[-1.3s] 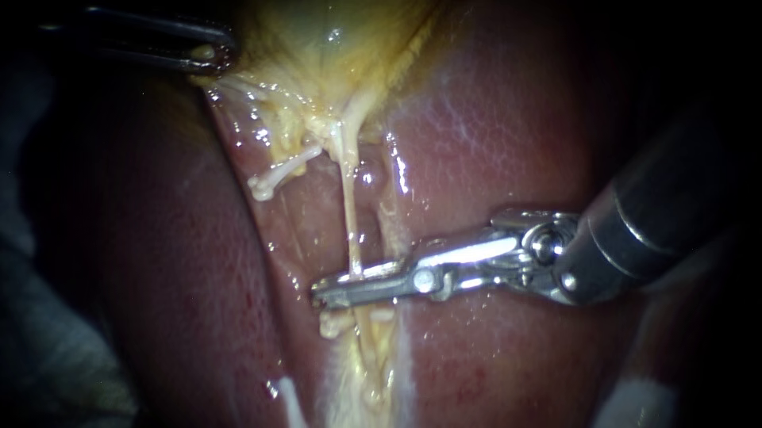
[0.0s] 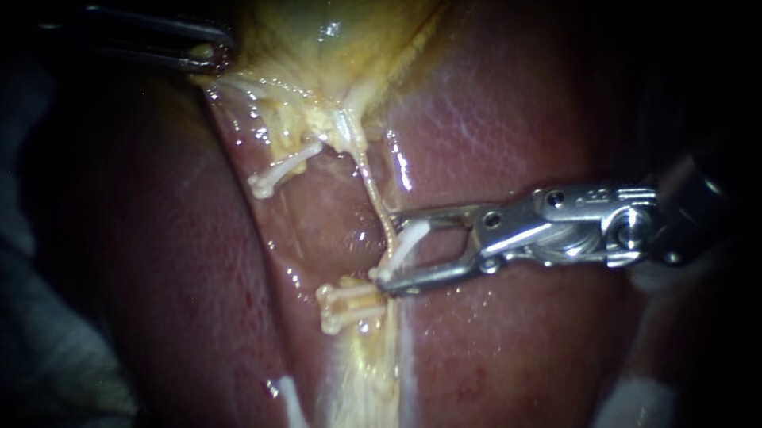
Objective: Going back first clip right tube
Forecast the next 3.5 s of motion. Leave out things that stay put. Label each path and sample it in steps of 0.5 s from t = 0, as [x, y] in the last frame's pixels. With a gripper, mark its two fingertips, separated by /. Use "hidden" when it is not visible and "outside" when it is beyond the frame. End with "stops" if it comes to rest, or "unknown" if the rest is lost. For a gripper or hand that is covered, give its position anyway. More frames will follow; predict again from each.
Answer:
white surgical clip: [400, 250] [376, 258] [361, 265] [386, 268] [385, 267] [367, 262] [369, 265] [370, 267]
thin pale tissue tube: [387, 231] [365, 235] [351, 239] [370, 238] [370, 238] [358, 238] [361, 240] [364, 241]
left gripper: [231, 42]/[225, 68] [231, 42]/[225, 68] [231, 42]/[225, 68] [231, 42]/[225, 68] [231, 42]/[225, 68] [231, 42]/[225, 68] [239, 46]/[232, 72] [246, 51]/[238, 76]
right gripper: [388, 220]/[383, 289] [359, 228]/[351, 295] [340, 235]/[331, 301] [363, 240]/[362, 306] [373, 227]/[371, 294] [375, 203]/[367, 270] [420, 205]/[416, 279] [466, 207]/[464, 288]

